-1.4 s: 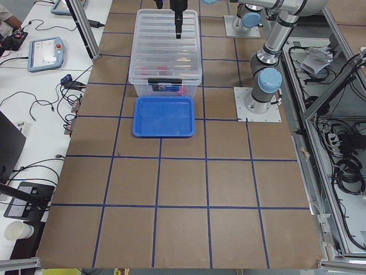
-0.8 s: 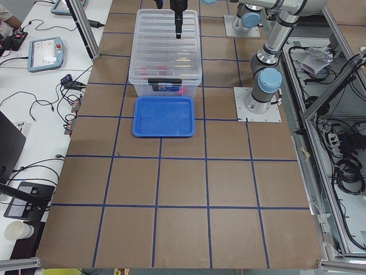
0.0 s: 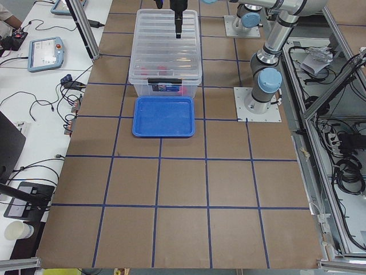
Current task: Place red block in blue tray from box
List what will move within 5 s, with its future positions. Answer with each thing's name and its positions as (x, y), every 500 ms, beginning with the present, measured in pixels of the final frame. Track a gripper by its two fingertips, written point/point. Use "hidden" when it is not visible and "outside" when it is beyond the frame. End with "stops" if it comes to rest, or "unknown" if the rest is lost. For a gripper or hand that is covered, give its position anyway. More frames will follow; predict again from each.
clear plastic box lid: (166, 45) (166, 45) (166, 45) (166, 44) (166, 44) (166, 41) (166, 36) (166, 31) (167, 28) (167, 24) (167, 20)
robot's left gripper: (179, 39)/(179, 27) (178, 39)/(178, 27) (178, 39)/(178, 27) (178, 39)/(178, 28) (178, 39)/(178, 27) (178, 39)/(178, 27) (178, 39)/(178, 27) (178, 39)/(178, 28) (177, 41)/(177, 30) (167, 48)/(168, 37) (164, 58)/(165, 47)
robot's right gripper: outside (171, 2)/outside (167, 10)/(168, 3) (165, 14)/(167, 6) (165, 14)/(167, 6) (165, 12)/(166, 4) (164, 8)/(166, 0) (164, 4)/outside (165, 1)/outside outside outside

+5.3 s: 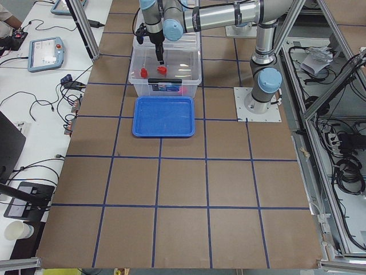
red block: hidden hidden hidden hidden hidden hidden (164, 76) (163, 72) (162, 79) (161, 96) (159, 112)
robot's left gripper: (163, 64)/(163, 53) (162, 75)/(162, 64) (163, 80)/(162, 69) (163, 82)/(162, 71) (165, 89)/(163, 78) (166, 89)/(165, 81) (165, 85)/(164, 81) (162, 73)/(162, 69) (159, 68)/(159, 63) (158, 95)/(159, 89) (158, 116)/(159, 111)

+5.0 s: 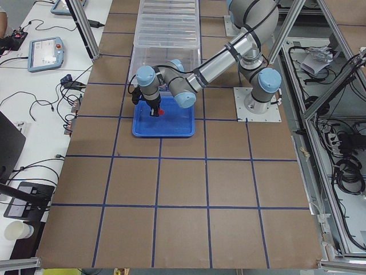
clear plastic box lid: (168, 18) (168, 18) (168, 18) (168, 18) (168, 19) (167, 21) (167, 25) (167, 30) (166, 34) (166, 39) (166, 43)
robot's left gripper: (157, 116)/(158, 110) (157, 120)/(159, 111) (156, 100)/(159, 86) (162, 61)/(165, 49) (170, 38)/(173, 27) (173, 37)/(177, 26) (174, 47)/(175, 35) (178, 46)/(178, 34) (180, 43)/(180, 31) stops
robot's right gripper: outside outside outside outside outside outside outside (169, 0)/outside (168, 6)/outside stops

